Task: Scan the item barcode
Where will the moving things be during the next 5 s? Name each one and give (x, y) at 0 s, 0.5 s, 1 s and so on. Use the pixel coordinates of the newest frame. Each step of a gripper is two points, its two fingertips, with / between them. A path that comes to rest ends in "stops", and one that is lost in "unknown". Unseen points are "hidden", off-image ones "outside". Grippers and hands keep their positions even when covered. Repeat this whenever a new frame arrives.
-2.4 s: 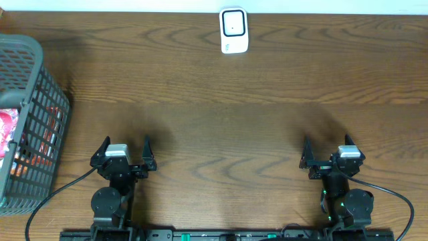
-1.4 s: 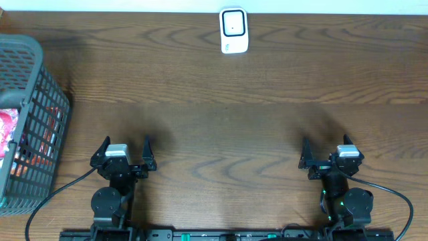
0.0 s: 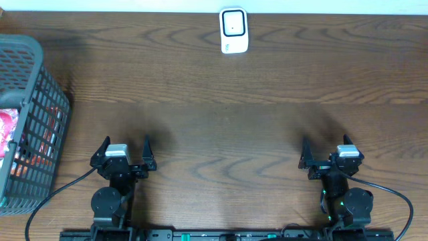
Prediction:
robot's left gripper: (110, 137)/(146, 137) (110, 137)/(146, 137) (110, 137)/(146, 137) (116, 136)/(152, 138) (134, 133)/(169, 161) (30, 86)/(93, 88) (17, 24)/(80, 29) outside outside outside/(2, 136) (8, 178)/(25, 148)

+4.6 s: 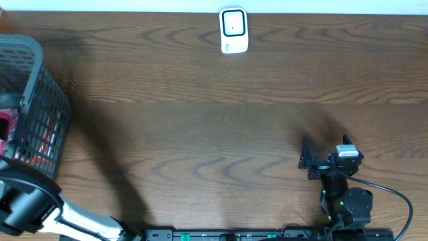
small orange box: hidden hidden hidden hidden (26, 46) (144, 81) (209, 110) (214, 116) (226, 123) stops
red-orange snack bar: (47, 137) (47, 137) (48, 133) (48, 128) (48, 125) stops
robot's left gripper: outside/(8, 140) (9, 177)/(26, 148) (22, 167)/(24, 165) outside (37, 54)/(40, 52) (175, 89)/(177, 90) (207, 106)/(210, 107) (210, 97)/(225, 101) (199, 84)/(220, 88) outside/(21, 55) outside

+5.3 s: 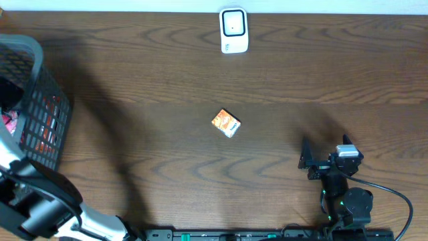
pink and purple packet: (7, 133) hidden hidden hidden (74, 55) (204, 59) (248, 82) (257, 91) (261, 94) stops
robot's left gripper: outside/(16, 101) outside/(27, 124) (13, 136)/(15, 136) outside (75, 29)/(77, 27) (219, 64)/(221, 63) (256, 80)/(261, 80) (253, 80)/(267, 83) (18, 6)/outside outside (2, 129)/(28, 113)

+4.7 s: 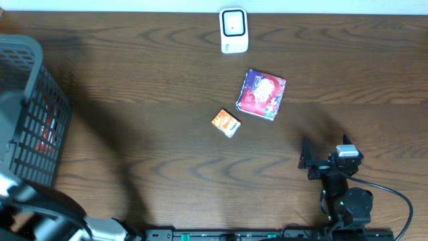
red-orange snack bar: (48, 125) (48, 125) (48, 125) (46, 121) (44, 118) (43, 119) (42, 122) (41, 126) (36, 109) (26, 60) (115, 50)
robot's left gripper: outside (26, 130)/(48, 116) (39, 131)/(58, 120) (46, 126)/(47, 126) outside outside (20, 128)/(36, 101) (34, 129)/(51, 114) (37, 132)/(38, 131) outside (155, 33)/(156, 33)

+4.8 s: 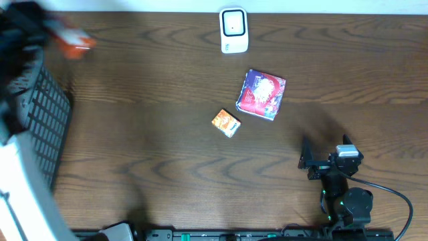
pink and purple packet: (261, 94) (261, 94) (264, 95) (268, 95) stops
red-orange snack bar: (66, 36) (190, 72) (231, 94) (246, 110) (249, 115) stops
robot's left gripper: (58, 7)/(59, 6) (213, 71)/(214, 71) (239, 98)/(240, 98) (255, 111)/(260, 111) (230, 79)/(249, 77) (13, 44)/(44, 23) outside outside/(7, 167) outside outside/(4, 184) (2, 174)/(4, 171)

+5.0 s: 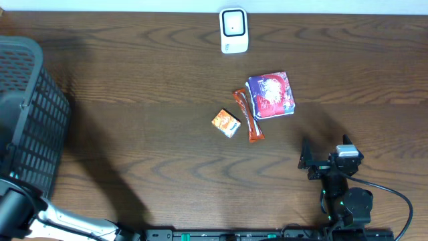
teal packet: hidden hidden (147, 37) (175, 65) (204, 93) (213, 102) stops
robot's left gripper: (2, 174)/(4, 171) outside (159, 53)/(163, 51) (216, 102)/(220, 102) (203, 103)/(218, 103) (140, 93)/(176, 87) (129, 115)/(166, 110) (125, 135)/(163, 129) (113, 132)/(151, 122) (105, 136)/(141, 122) (105, 136)/(141, 122)

